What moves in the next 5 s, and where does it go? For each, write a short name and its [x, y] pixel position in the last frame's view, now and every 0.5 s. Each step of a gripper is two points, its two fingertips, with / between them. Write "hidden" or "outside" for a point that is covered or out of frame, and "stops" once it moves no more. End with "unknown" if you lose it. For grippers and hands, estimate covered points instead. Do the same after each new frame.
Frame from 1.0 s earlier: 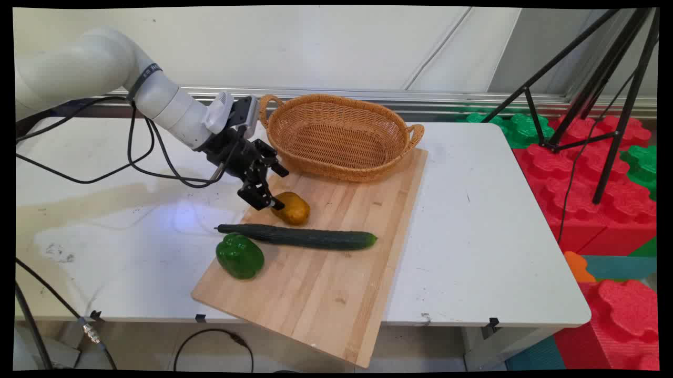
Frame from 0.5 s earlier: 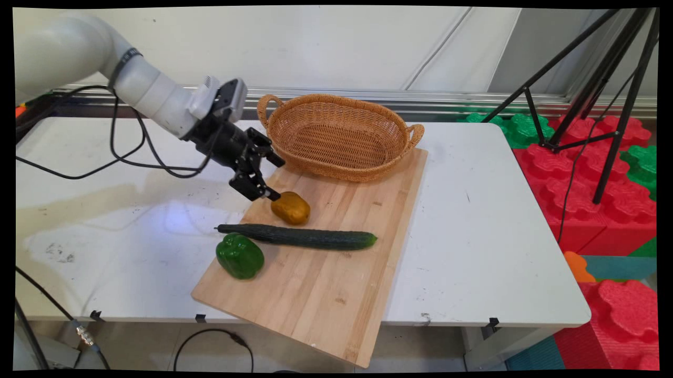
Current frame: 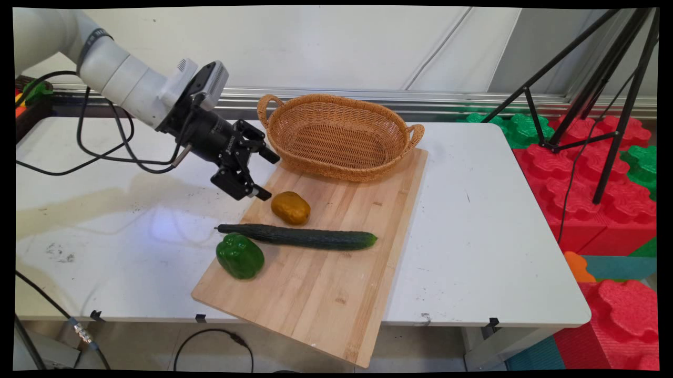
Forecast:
dark green cucumber: [298, 237] [298, 237] [298, 237] [298, 237] [298, 237] [298, 237] [301, 234] [302, 226] [299, 203] [296, 175] [296, 148]
black robot gripper: [268, 196]/[277, 160] [275, 216]/[286, 177] [295, 240]/[304, 199] [313, 253]/[321, 211] [323, 257]/[330, 218] [326, 259]/[332, 223] [331, 249]/[333, 229] [332, 239]/[334, 221] [330, 213]/[331, 194] [327, 183]/[327, 164] [326, 153]/[325, 134]

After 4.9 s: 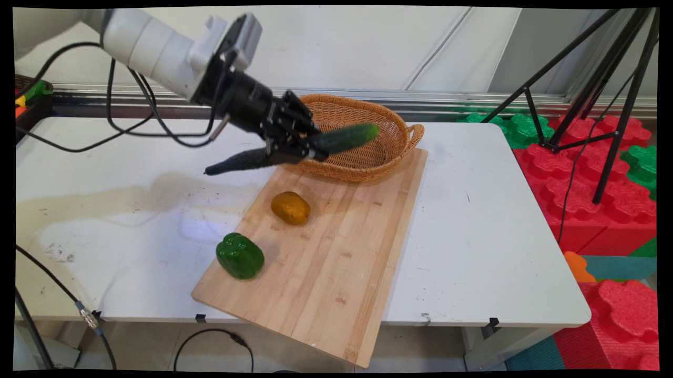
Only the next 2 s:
dark green cucumber: [293, 151] [311, 128] [329, 106] [342, 99] [348, 102]
black robot gripper: [324, 156]/[323, 138] [341, 133]/[339, 114] [357, 109]/[354, 91] [369, 103]/[366, 86] [374, 106]/[372, 89]

